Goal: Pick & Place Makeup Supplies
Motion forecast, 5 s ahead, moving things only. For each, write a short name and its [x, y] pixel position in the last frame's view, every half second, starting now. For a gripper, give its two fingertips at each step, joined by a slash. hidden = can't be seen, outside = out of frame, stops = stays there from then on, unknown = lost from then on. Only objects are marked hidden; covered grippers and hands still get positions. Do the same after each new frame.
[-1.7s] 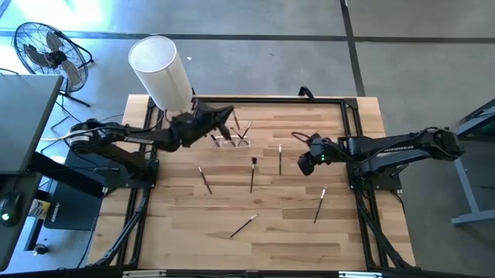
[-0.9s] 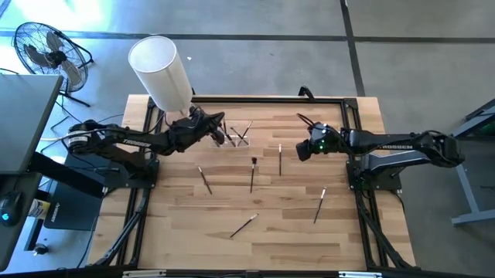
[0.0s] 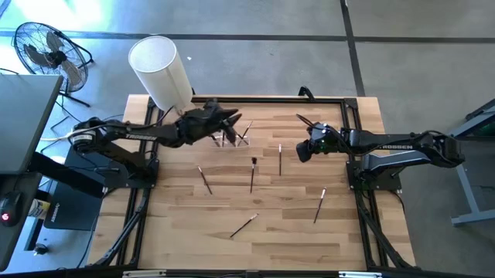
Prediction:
thin black and silver makeup brush: [319, 205] [319, 205] [319, 205] [319, 205] [319, 205] [319, 205] [317, 208] [309, 216] [302, 216] stops
robot's left gripper: [239, 110]/[243, 114] [241, 144]/[242, 144] [233, 184]/[233, 184] [215, 184]/[215, 184] [214, 184]/[214, 184] stops
robot's right gripper: [297, 146]/[298, 145] [298, 146]/[298, 145] [296, 152]/[296, 152] [307, 167]/[307, 167] [327, 183]/[328, 183] [323, 187]/[328, 188] [322, 189]/[322, 189] [315, 187]/[315, 187] [297, 193]/[299, 193] [288, 195]/[288, 195] [298, 197]/[298, 197]

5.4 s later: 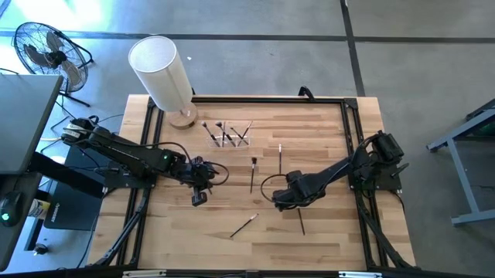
thin black and silver makeup brush: [300, 217] [300, 217] [298, 217] [295, 206] [292, 168] [249, 117] [218, 123] [213, 130] stops
robot's left gripper: [212, 187]/[212, 187] [212, 187]/[212, 187] [212, 188]/[212, 188] [213, 188]/[213, 188] [217, 177]/[217, 177] [218, 167]/[218, 167] [217, 168]/[217, 168] [217, 169]/[217, 169] [216, 168]/[219, 171] [219, 160]/[223, 162] [195, 166]/[200, 165]
robot's right gripper: [296, 196]/[297, 196] [295, 197]/[300, 196] [295, 201]/[296, 201] [292, 187]/[292, 187] [288, 154]/[288, 154] [255, 100]/[255, 100] [217, 109]/[217, 109] [216, 118]/[216, 117] [239, 121]/[241, 117] [282, 143]/[283, 143] [296, 146]/[296, 146]

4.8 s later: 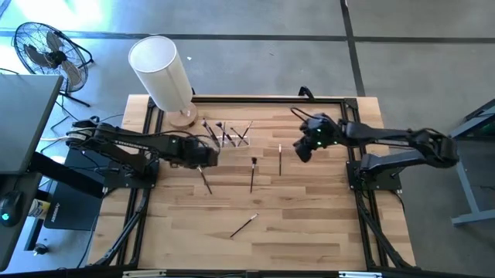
short black makeup brush: [205, 180] [205, 180] [205, 180] [205, 180] [207, 179] [222, 169] [229, 148] [235, 128] [235, 127] [235, 131] [234, 135]
robot's left gripper: [200, 162]/[205, 161] [194, 167]/[199, 165] [197, 167]/[201, 166] [196, 167]/[199, 166] [204, 166]/[204, 166] [224, 149]/[224, 149] [259, 121]/[259, 121] [243, 111]/[243, 111] [228, 113]/[228, 113] [229, 114]/[229, 114] [232, 119]/[234, 122]

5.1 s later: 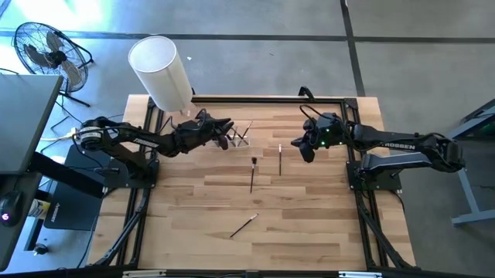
fine-tipped makeup brush: [280, 160] [280, 160] [280, 160] [280, 160] [280, 160] [282, 159] [284, 157] [281, 149] [253, 116] [246, 125] [238, 131]
robot's left gripper: [232, 120]/[234, 123] [247, 126]/[248, 128] [234, 167]/[234, 167] [223, 171]/[223, 172] [207, 168]/[207, 168] [200, 165]/[200, 165] [199, 165]/[199, 165] [199, 165]/[199, 165] [204, 155]/[204, 155] [205, 152]/[205, 152] [204, 149]/[205, 152]
robot's right gripper: [291, 144]/[291, 143] [293, 145]/[293, 145] [292, 141]/[292, 141] [280, 141]/[280, 141] [277, 144]/[280, 143] [278, 149]/[282, 148] [279, 149]/[280, 149] [277, 139]/[277, 139] [255, 105]/[255, 105] [240, 112]/[240, 112] [245, 121]/[247, 117]

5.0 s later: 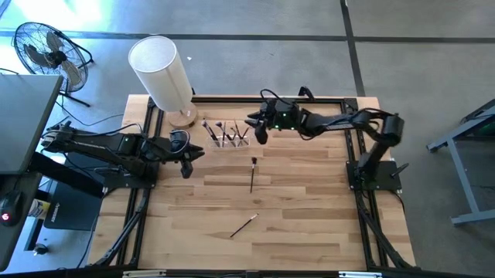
black brow comb brush: [253, 175] [253, 175] [253, 175] [253, 175] [252, 174] [256, 177] [266, 156] [253, 153] [228, 154] [214, 132] [211, 126]
robot's left gripper: [204, 149]/[205, 152] [213, 145]/[216, 150] [246, 156]/[252, 159] [253, 161]/[259, 162] [252, 161]/[258, 162] [257, 164]/[258, 164] [277, 142]/[277, 142] [272, 145]/[272, 146] [241, 144]/[241, 144] [213, 117]/[213, 117] [211, 114]/[212, 114]
robot's right gripper: [245, 121]/[247, 117] [281, 137]/[284, 135] [298, 149]/[299, 146] [301, 156]/[302, 153] [303, 158]/[303, 155] [303, 158]/[303, 155] [303, 157]/[303, 154] [301, 152]/[302, 149] [297, 139]/[299, 137] [295, 128]/[297, 125] [295, 127]/[297, 125]

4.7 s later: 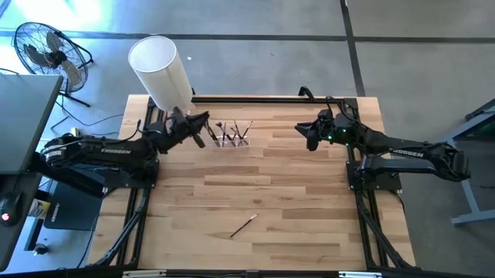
black brow comb brush: [208, 124] [212, 127] [216, 132] [220, 133] [224, 135] [228, 136] stops
robot's left gripper: [210, 114]/[210, 115] [214, 116]/[214, 117] [216, 121]/[217, 122] [216, 120]/[219, 125] [221, 112]/[225, 116] [241, 159]/[241, 160] [224, 186]/[224, 186] [241, 192]/[241, 192] [266, 193]/[266, 193] [263, 208]/[267, 214] [258, 209]/[262, 214]
robot's right gripper: [295, 127]/[297, 125] [295, 127]/[297, 125] [295, 128]/[297, 126] [294, 133]/[295, 131] [295, 144]/[296, 141] [294, 142]/[295, 140] [295, 147]/[295, 146] [298, 150]/[299, 150] [300, 159]/[300, 159] stops

